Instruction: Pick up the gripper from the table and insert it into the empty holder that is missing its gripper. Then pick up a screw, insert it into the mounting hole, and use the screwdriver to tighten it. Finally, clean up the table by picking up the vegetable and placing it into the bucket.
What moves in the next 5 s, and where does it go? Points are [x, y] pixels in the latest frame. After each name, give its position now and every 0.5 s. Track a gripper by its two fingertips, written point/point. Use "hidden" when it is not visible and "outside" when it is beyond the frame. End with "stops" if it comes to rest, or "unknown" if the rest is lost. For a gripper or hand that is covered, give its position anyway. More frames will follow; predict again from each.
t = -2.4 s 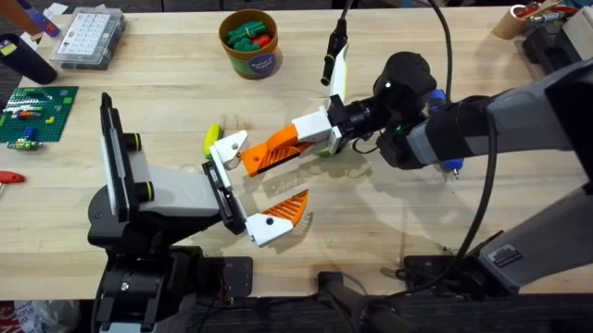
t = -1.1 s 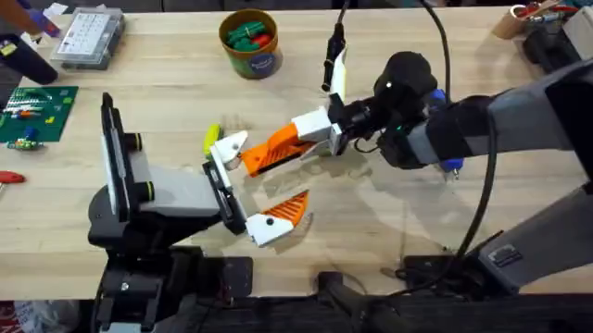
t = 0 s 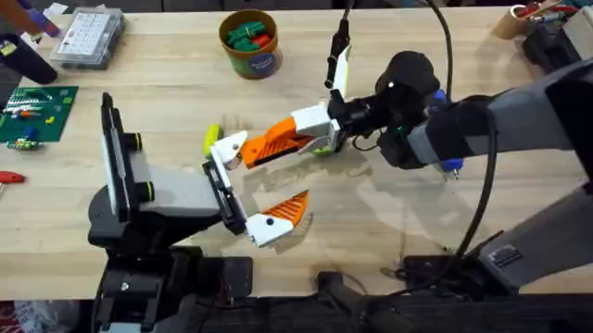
robot's right gripper: [270, 141]/[270, 141] [267, 141]/[267, 141] [265, 141]/[265, 141] [262, 138]/[262, 138] [262, 138]/[262, 138] [260, 137]/[260, 137] [259, 137]/[259, 137] [257, 139]/[257, 139] [256, 139]/[256, 139] [257, 140]/[257, 140] [250, 149]/[250, 149]

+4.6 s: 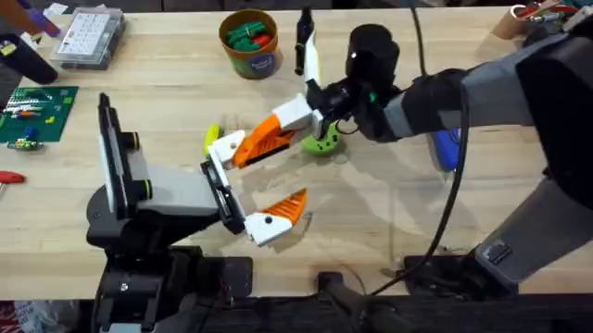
robot's left gripper: [280, 147]/[306, 192] [284, 151]/[308, 197] [285, 152]/[309, 199] [283, 149]/[307, 195] [282, 149]/[307, 195] [282, 149]/[307, 195] [289, 157]/[311, 206] stops
robot's right gripper: [255, 142]/[255, 142] [251, 149]/[251, 149] [254, 140]/[254, 140] [250, 139]/[250, 139] [250, 139]/[250, 139] [250, 139]/[250, 139] [232, 128]/[246, 154] [255, 112]/[263, 140] [288, 95]/[287, 122] [289, 115]/[288, 141] [278, 130]/[280, 154]

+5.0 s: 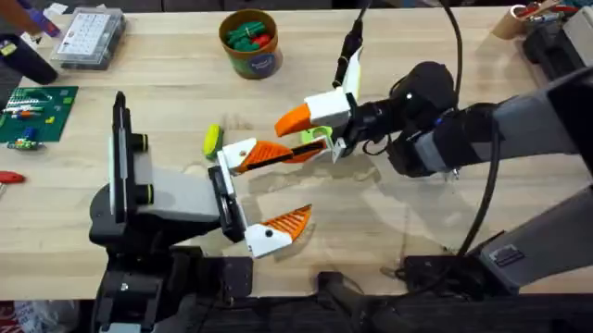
robot's right gripper: [278, 130]/[280, 154] [278, 140]/[278, 147] [277, 149]/[277, 149] [275, 147]/[275, 147] [273, 144]/[273, 144] [273, 144]/[273, 144] [273, 144]/[273, 144] [270, 128]/[274, 153] [270, 128]/[274, 153] [272, 125]/[276, 150] [296, 88]/[297, 114]

